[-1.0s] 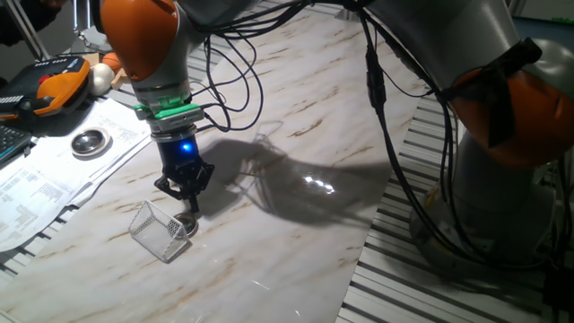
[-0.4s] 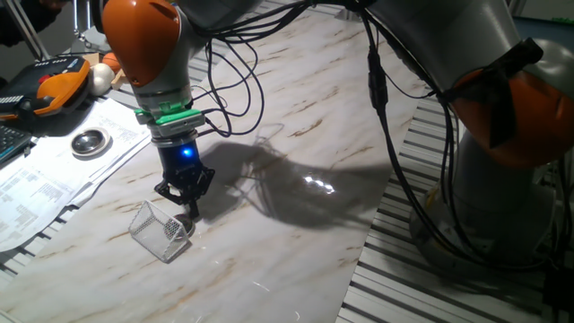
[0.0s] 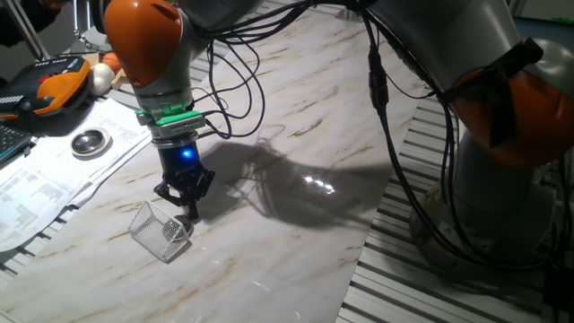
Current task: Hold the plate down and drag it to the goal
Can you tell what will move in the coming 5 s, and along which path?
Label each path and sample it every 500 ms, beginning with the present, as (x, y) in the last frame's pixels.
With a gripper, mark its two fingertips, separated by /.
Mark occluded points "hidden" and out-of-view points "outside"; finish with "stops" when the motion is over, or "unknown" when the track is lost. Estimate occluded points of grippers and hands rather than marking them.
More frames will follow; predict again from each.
small round metal plate: (178, 229) (175, 231) (173, 233) (170, 234) stops
gripper: (191, 216)/(191, 216) (190, 218)/(190, 218) (188, 220)/(188, 220) (186, 222)/(186, 222) (183, 224)/(183, 224) (183, 221)/(183, 221) (182, 197)/(182, 197) (182, 186)/(182, 186) (183, 188)/(183, 188) (180, 190)/(180, 190) (176, 192)/(176, 192)

